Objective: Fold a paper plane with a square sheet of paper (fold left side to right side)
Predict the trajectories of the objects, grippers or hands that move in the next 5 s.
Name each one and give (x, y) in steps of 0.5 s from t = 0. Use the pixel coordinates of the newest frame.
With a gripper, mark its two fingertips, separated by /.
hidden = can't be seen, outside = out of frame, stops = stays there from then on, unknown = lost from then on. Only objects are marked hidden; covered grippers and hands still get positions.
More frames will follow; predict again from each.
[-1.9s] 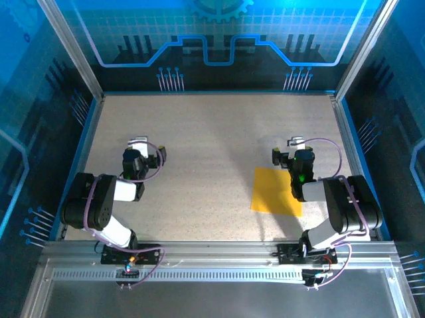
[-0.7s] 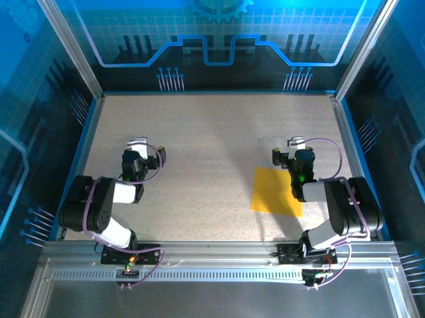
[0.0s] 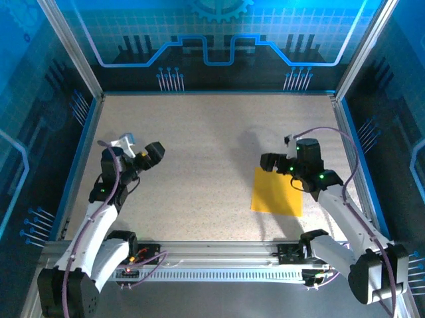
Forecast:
yellow square paper sheet: (277, 191) (276, 191) (255, 180) (230, 172) (230, 172) (230, 172) (230, 172) (229, 171) (227, 173) (230, 167) (225, 166)
robot's left gripper: (145, 154)/(162, 145) (168, 181)/(183, 173) (165, 181)/(180, 172) (164, 181)/(180, 172) (190, 180)/(198, 176) (213, 176)/(220, 174) (213, 180)/(217, 179) (213, 180)/(217, 178) (206, 176)/(213, 173) (177, 158)/(192, 158) (192, 160)/(199, 168)
robot's right gripper: (264, 158)/(285, 159) (248, 191)/(268, 193) (228, 180)/(247, 183) (204, 172)/(222, 173) (226, 153)/(246, 154) (234, 162)/(255, 161) (233, 160)/(253, 159) (228, 166)/(246, 164) (229, 173)/(237, 172) (231, 162)/(236, 162) (225, 171)/(227, 168)

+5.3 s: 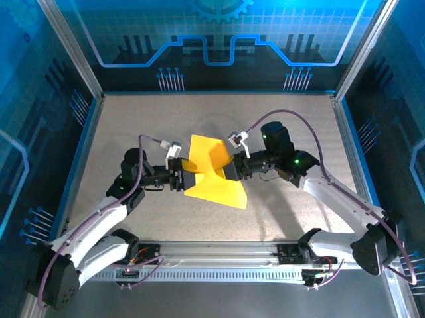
yellow square paper sheet: (215, 172) (216, 178) (218, 180) (216, 185) (216, 187) (219, 186) (222, 185) stops
robot's left gripper: (200, 167)/(203, 175) (203, 170)/(203, 171) (203, 175)/(203, 175) (199, 183)/(199, 183) (199, 181)/(201, 180) (210, 180)/(219, 176) (220, 179)/(225, 177) (221, 178)/(223, 178) (221, 178)/(222, 177) (220, 178)/(222, 178) (210, 177)/(219, 175)
robot's right gripper: (218, 172)/(219, 169) (220, 177)/(222, 174) (232, 165)/(241, 165) (234, 174)/(238, 175) (234, 186)/(234, 186) (233, 186)/(234, 186) (232, 185)/(232, 186) (233, 184)/(235, 184) (236, 176)/(243, 179) (226, 180)/(228, 181) (230, 183)/(230, 183)

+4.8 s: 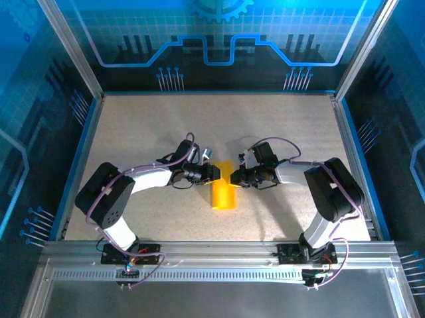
robot's left gripper: (217, 179)/(221, 177) (208, 182)/(220, 179) (210, 187)/(219, 185) (210, 187)/(219, 186) (210, 188)/(220, 187) (210, 188)/(221, 187) (210, 188)/(221, 187) (210, 188)/(221, 187) (210, 188)/(221, 187) (210, 187)/(221, 187) (206, 183)/(219, 183)
robot's right gripper: (229, 183)/(229, 183) (229, 184)/(230, 184) (228, 183)/(231, 184) (239, 172)/(247, 175) (244, 172)/(253, 175) (244, 174)/(254, 177) (244, 174)/(254, 177) (243, 177)/(250, 179) (230, 186)/(233, 187) (229, 188)/(230, 188) (230, 188)/(230, 188)

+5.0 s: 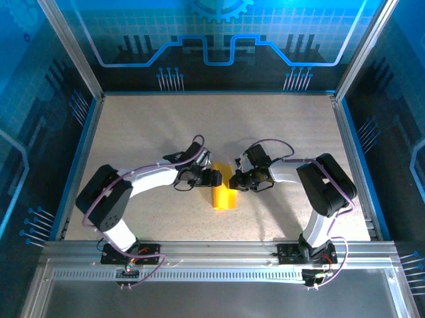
robot's left gripper: (206, 183)/(219, 182) (221, 182)/(223, 182) (214, 187)/(214, 187) (209, 185)/(210, 185) (219, 187)/(219, 187) (217, 188)/(218, 188) (217, 188)/(218, 188) (218, 189)/(218, 189) (215, 204)/(216, 204) (210, 209)/(210, 209) (215, 187)/(215, 187)
robot's right gripper: (230, 188)/(230, 188) (229, 187)/(229, 188) (229, 188)/(229, 188) (229, 187)/(229, 188) (229, 188)/(229, 188) (228, 187)/(228, 187) (221, 177)/(221, 177) stops

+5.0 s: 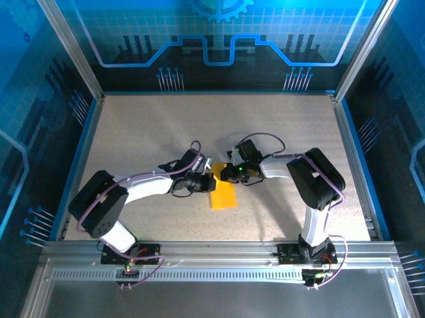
robot's left gripper: (215, 187)/(215, 187) (216, 190)/(216, 190) (217, 189)/(217, 189) (217, 189)/(217, 189) (219, 183)/(219, 183) (216, 183)/(216, 183) (213, 180)/(214, 180) (204, 161)/(204, 161) (201, 160)/(201, 159) (212, 179)/(212, 179) (214, 181)/(214, 181)
robot's right gripper: (221, 180)/(221, 180) (221, 179)/(221, 179) (225, 180)/(226, 180) (226, 200)/(226, 200) stops

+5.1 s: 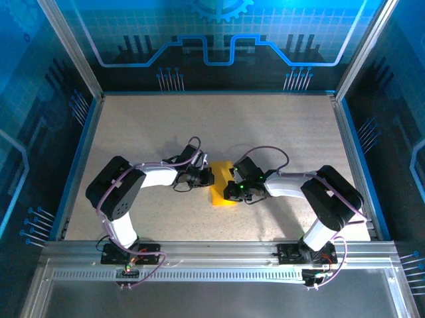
robot's right gripper: (225, 197)/(225, 197) (230, 186)/(236, 188) (232, 200)/(239, 202) (229, 199)/(236, 201) (229, 200)/(236, 202) (229, 198)/(234, 200) (229, 196)/(234, 198) (230, 193)/(235, 196) (231, 187)/(235, 189) stops

